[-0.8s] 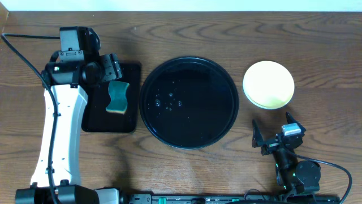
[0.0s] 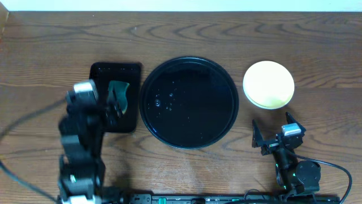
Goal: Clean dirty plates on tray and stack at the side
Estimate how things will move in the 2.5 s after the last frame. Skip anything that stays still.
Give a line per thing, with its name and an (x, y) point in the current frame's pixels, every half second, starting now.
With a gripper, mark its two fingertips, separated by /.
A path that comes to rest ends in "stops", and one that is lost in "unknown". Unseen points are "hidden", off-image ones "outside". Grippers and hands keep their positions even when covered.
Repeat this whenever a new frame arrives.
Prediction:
robot's left gripper: (85, 92)/(111, 89) (99, 116)/(123, 116) stops

